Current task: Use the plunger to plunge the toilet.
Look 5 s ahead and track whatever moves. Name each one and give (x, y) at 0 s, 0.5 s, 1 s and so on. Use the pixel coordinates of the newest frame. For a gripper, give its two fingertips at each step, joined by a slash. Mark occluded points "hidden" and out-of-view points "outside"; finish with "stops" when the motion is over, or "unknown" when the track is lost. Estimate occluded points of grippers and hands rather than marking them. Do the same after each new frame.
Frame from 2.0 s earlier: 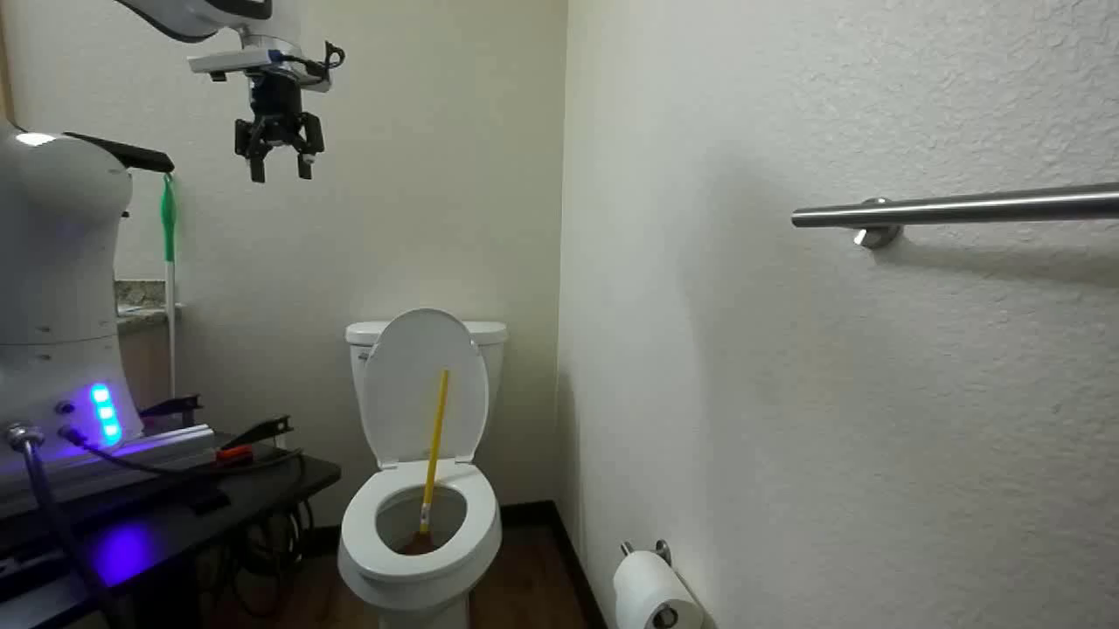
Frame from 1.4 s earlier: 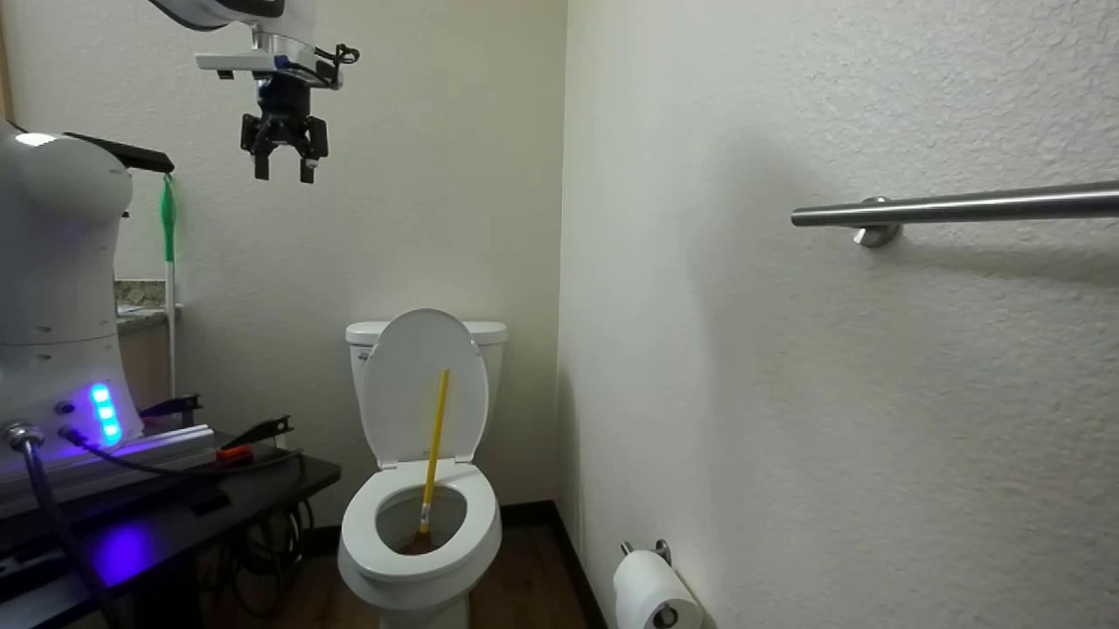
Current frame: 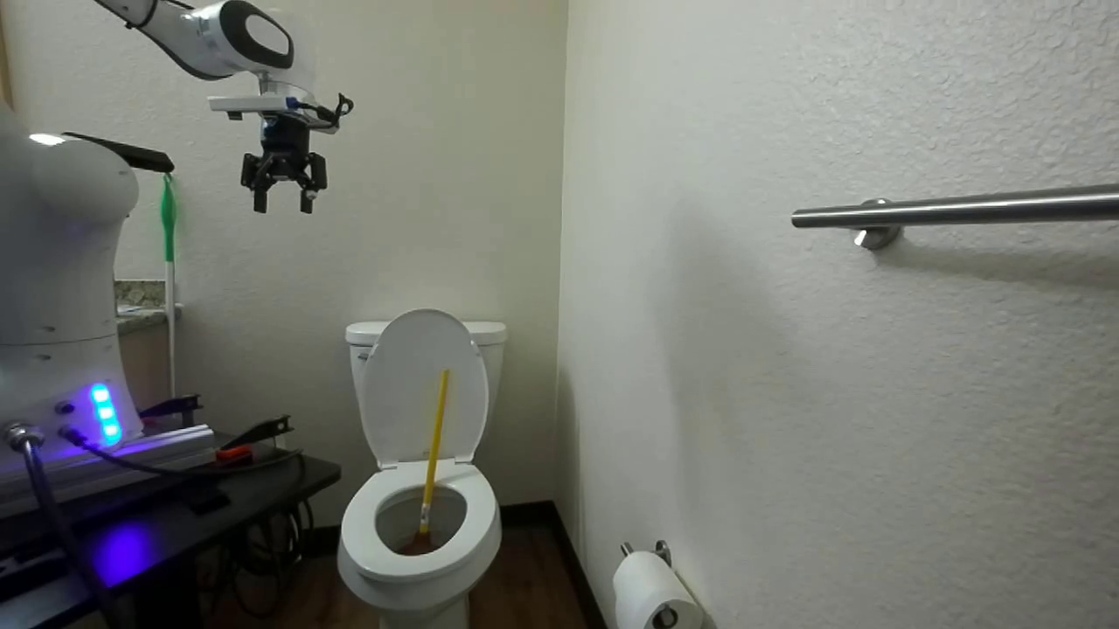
gripper: (308, 212)/(265, 212) (319, 218)/(277, 218) (356, 276)/(322, 277) (376, 297)/(348, 296) (379, 300)/(353, 298) (404, 322)/(386, 319) (414, 332)/(396, 329) (425, 350)/(400, 352) (442, 368)/(418, 371) (445, 369)/(420, 372) (455, 388)/(430, 391)

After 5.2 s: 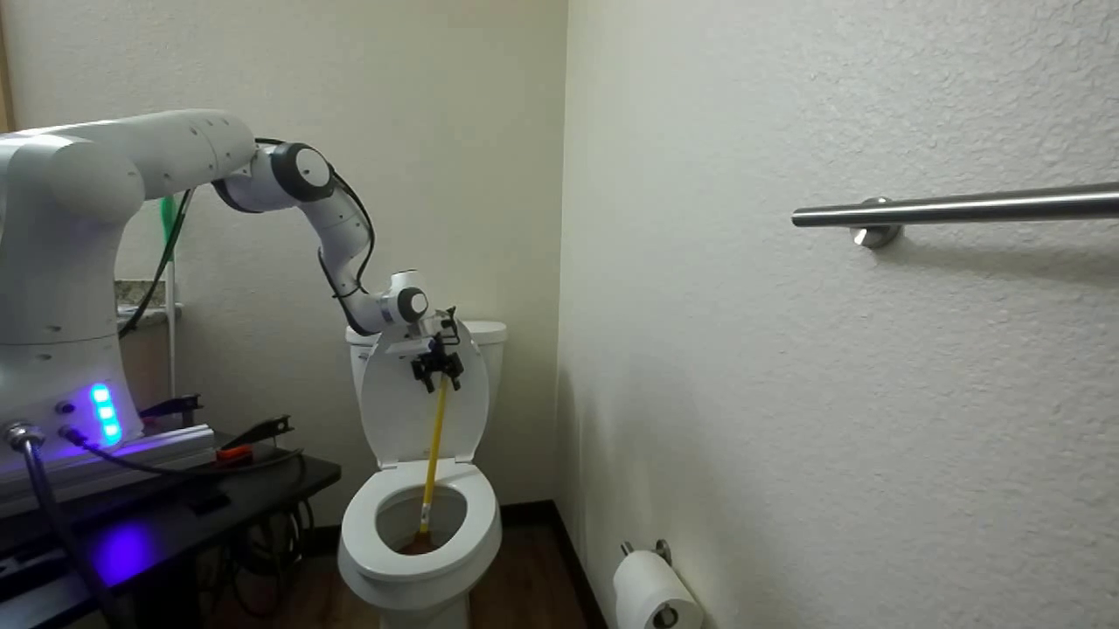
gripper: (456, 389)/(432, 392) (449, 391)/(437, 392) (448, 391)/(442, 391) (464, 385)/(459, 385) (455, 406)/(453, 402) (447, 394)/(446, 389) (438, 367)/(437, 364) (427, 398)/(425, 395) (450, 389)/(449, 387) (463, 377)/(463, 374) (457, 376)/(457, 373)

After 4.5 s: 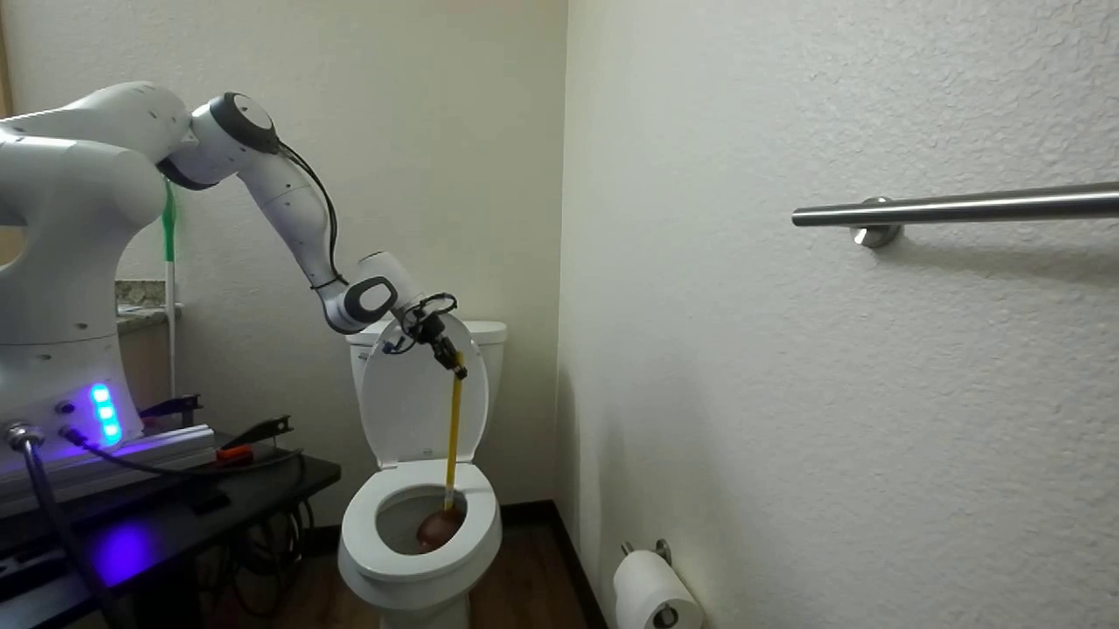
plunger with yellow handle: (451, 465) (438, 472) (429, 477) (436, 475) (452, 462) (440, 467) (430, 475) (435, 476) (447, 469) (454, 461) (448, 460)
gripper: (464, 376)/(464, 373) (455, 377)/(455, 374) (440, 393)/(438, 392) (456, 391)/(455, 390) (477, 373)/(476, 369) (452, 376)/(452, 372) (438, 396)/(437, 394) (451, 393)/(449, 391) (472, 389)/(472, 385) (477, 372)/(478, 368) (457, 373)/(458, 369)

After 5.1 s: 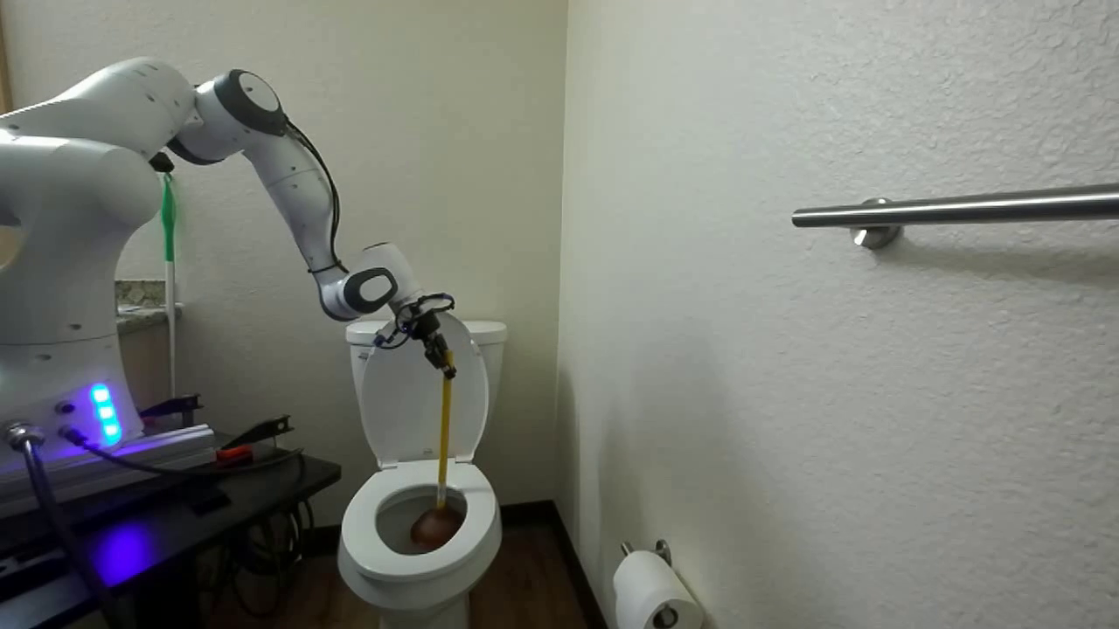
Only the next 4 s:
gripper: (453, 376)/(453, 373) (444, 395)/(442, 393) (457, 394)/(456, 392) (485, 377)/(486, 373) (484, 368)/(486, 364) (440, 392)/(440, 389) stops

